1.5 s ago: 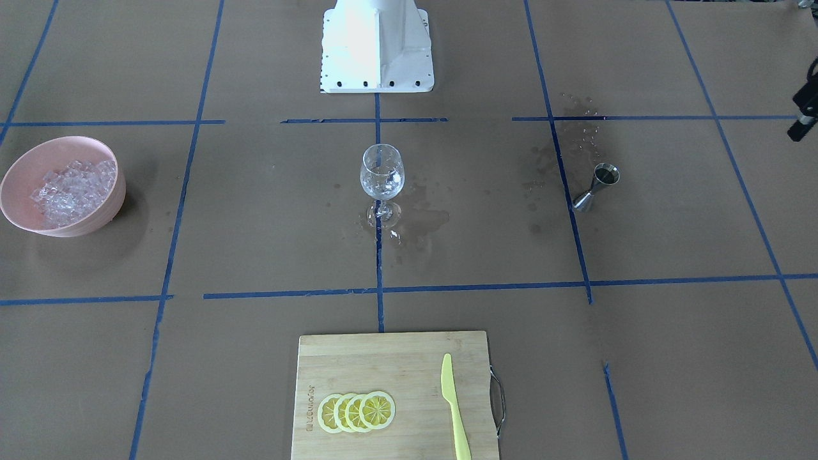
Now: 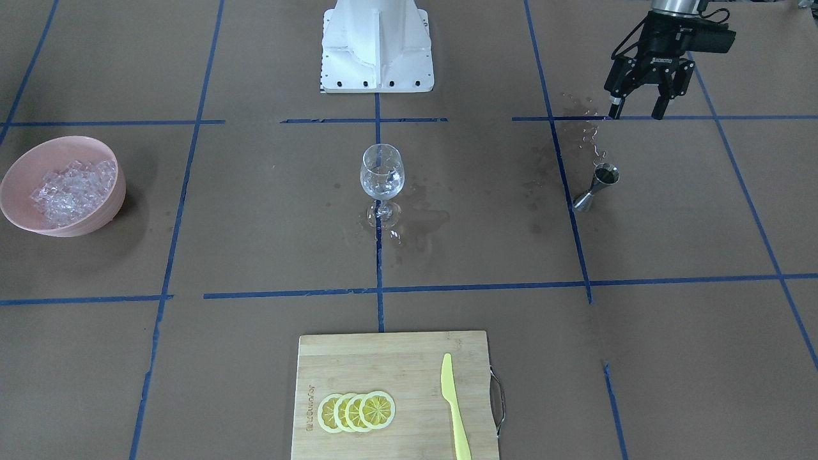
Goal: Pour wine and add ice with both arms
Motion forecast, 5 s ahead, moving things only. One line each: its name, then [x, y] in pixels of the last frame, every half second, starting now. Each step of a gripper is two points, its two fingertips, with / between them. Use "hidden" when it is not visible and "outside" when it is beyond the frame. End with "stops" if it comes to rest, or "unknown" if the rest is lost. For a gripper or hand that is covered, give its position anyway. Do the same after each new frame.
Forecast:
steel jigger: [594, 187] [594, 187] [594, 187] [594, 187] [594, 187] [594, 187] [594, 188] [595, 186] [596, 184] [603, 175] [581, 167]
robot's left gripper: [657, 120]/[617, 119] [636, 122]/[596, 125] [623, 149]/[582, 153] [616, 174]/[575, 179] [612, 185]/[572, 190] [608, 190]/[572, 196] [604, 194]/[578, 198] [598, 198]/[588, 199] [598, 195]/[589, 196] [605, 186]/[595, 187] [590, 182]/[578, 183]

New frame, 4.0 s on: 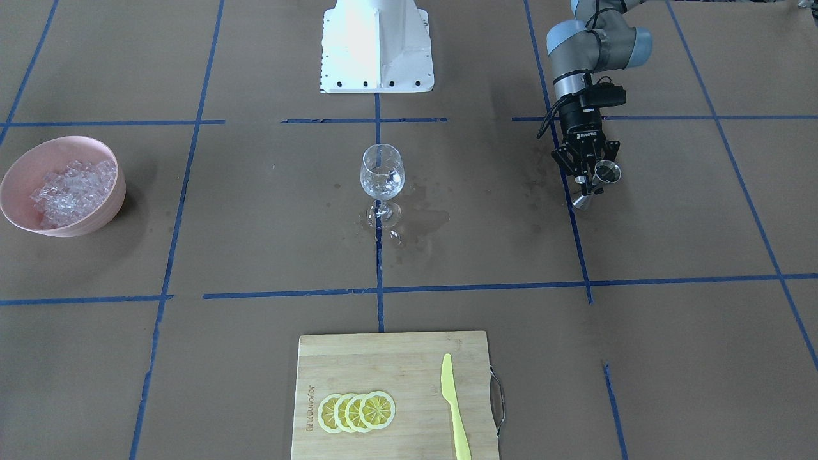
steel jigger: [596, 184] [603, 175] [581, 168] [545, 157] [506, 146] [466, 134] [450, 134] [440, 136] [432, 137] stops
robot's left gripper: [598, 195]/[589, 196] [605, 187]/[595, 188] [591, 182]/[579, 183] [546, 170]/[533, 170] [512, 156]/[497, 156] [466, 149]/[452, 148] [444, 153]/[432, 153] [448, 149]/[438, 151] [442, 147]/[433, 150] stops
robot's right gripper: outside outside outside outside [10, 168]/outside [33, 159]/outside [40, 156]/outside [46, 157]/outside stops

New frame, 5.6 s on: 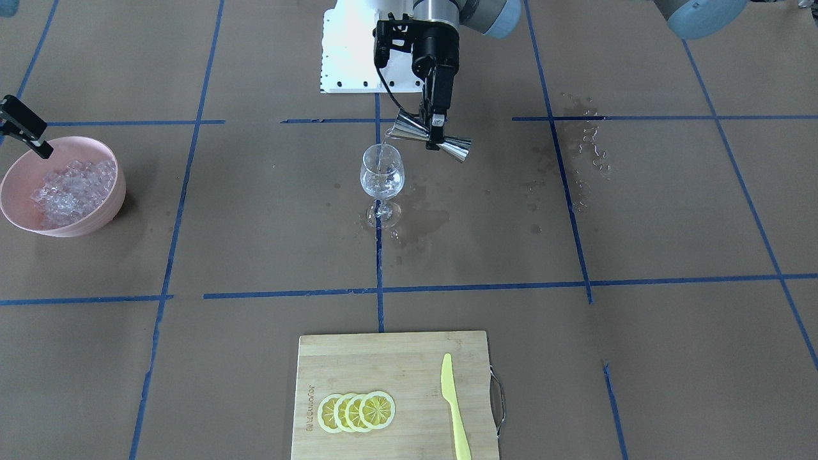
steel jigger: [427, 137] [432, 136] [437, 136] [442, 135] [495, 140] [546, 144] [543, 145] [541, 145] [539, 146] [567, 150] [588, 154]
robot's left gripper: [437, 144]/[434, 149] [438, 143]/[435, 149] [437, 141]/[435, 147] [448, 142]/[444, 148] [509, 152]/[503, 157] [555, 153]/[546, 158] [548, 155]/[537, 157] [539, 153]/[527, 152] [541, 159]/[529, 157] [562, 163]/[550, 163] [598, 167]/[586, 167]

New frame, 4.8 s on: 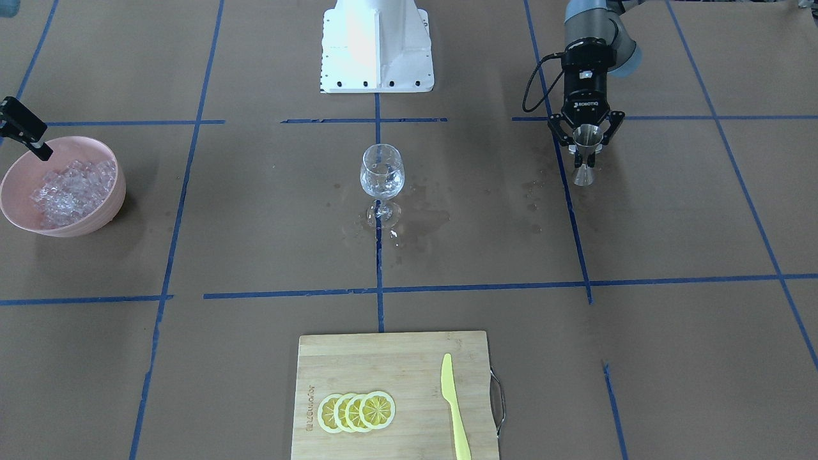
steel jigger: [585, 153] [593, 155] [600, 156] [604, 158] [605, 159] [605, 159] [605, 160] [606, 160] [607, 162] [611, 170] [611, 175]
clear ice cube: [64, 197] [64, 197] [64, 197] [64, 197] [64, 197] [64, 197] [64, 197] [64, 196] [63, 194] [62, 184] [62, 175]
robot's left gripper: [591, 166]/[579, 166] [600, 167]/[588, 167] [604, 168]/[593, 168] [608, 170]/[596, 170] [608, 171]/[596, 170] [608, 171]/[596, 171] [608, 172]/[597, 171] [608, 172]/[597, 172] [609, 174]/[597, 173] [612, 182]/[601, 182] [614, 187]/[604, 187]
robot's right gripper: [48, 155]/outside [49, 160]/outside [60, 166]/[6, 163] [70, 176]/[18, 175] [84, 178]/[33, 179] [90, 187]/[44, 189] [90, 194]/[46, 195] [79, 197]/[62, 197] [77, 194]/[63, 194] [75, 183]/[60, 184] [75, 168]/[60, 169]

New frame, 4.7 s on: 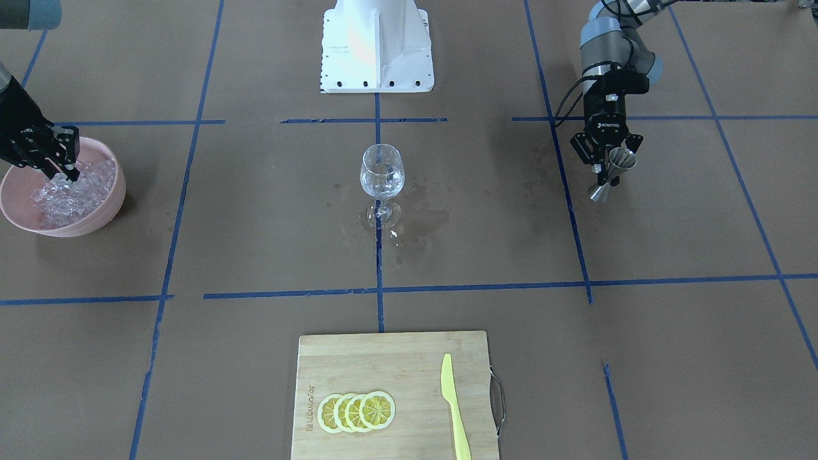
steel jigger: [612, 174] [611, 175] [609, 176] [607, 177] [604, 177] [600, 180] [595, 183] stops
clear ice cube: [61, 180] [62, 173] [63, 166] [68, 166] [72, 166] [74, 166] [75, 166] [78, 165] [81, 164] [107, 154] [145, 145]
robot's left gripper: [614, 185]/[603, 185] [614, 188]/[603, 187] [612, 188]/[601, 187] [610, 187]/[597, 187] [608, 188]/[595, 187] [605, 189]/[592, 188] [602, 190]/[588, 189] [605, 190]/[580, 188] [605, 187]/[564, 183] [603, 185]/[562, 179] [612, 169]/[569, 163]
robot's right gripper: [76, 177]/[61, 178] [74, 165]/[59, 167] [78, 162]/[64, 165] [88, 162]/[73, 165] [89, 162]/[75, 165] [90, 162]/[75, 165] [90, 162]/[75, 165] [89, 163]/[75, 166] [94, 162]/[79, 165] [124, 150]/[111, 153] [150, 136]/[137, 141]

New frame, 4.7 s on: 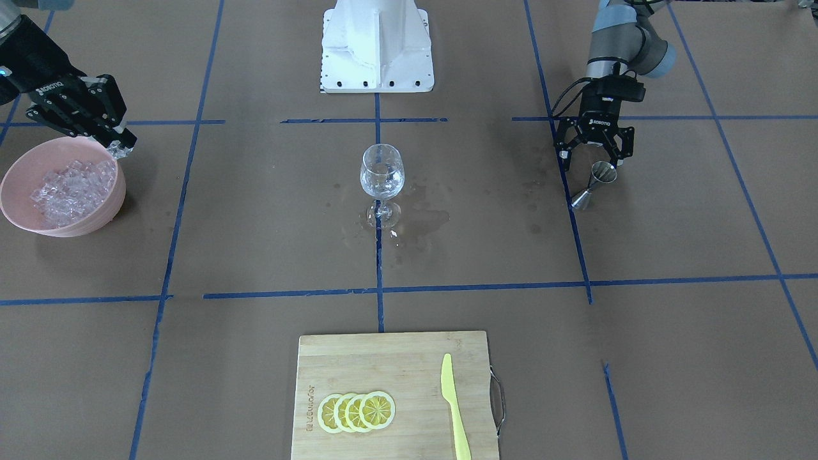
clear ice cube: [119, 149] [159, 143] [200, 136] [255, 137] [314, 141] [371, 144] [376, 146] [379, 157] [381, 180] stops
robot's left gripper: [608, 179]/[566, 173] [610, 167]/[567, 160] [610, 151]/[570, 141] [612, 132]/[574, 120] [619, 112]/[580, 102] [625, 102]/[585, 92] [623, 97]/[582, 87] [621, 95]/[579, 85] [623, 93]/[581, 83] [656, 102]/[610, 91] [742, 137]/[678, 130]
robot's right gripper: [134, 144]/[121, 148] [160, 133]/[147, 139] [213, 127]/[201, 132] [268, 134]/[256, 139] [335, 137]/[321, 142] [390, 139]/[376, 144] [395, 141]/[381, 145] [392, 142]/[378, 146] [401, 138]/[365, 145] [369, 149]/[322, 157] [298, 159]/[248, 166]

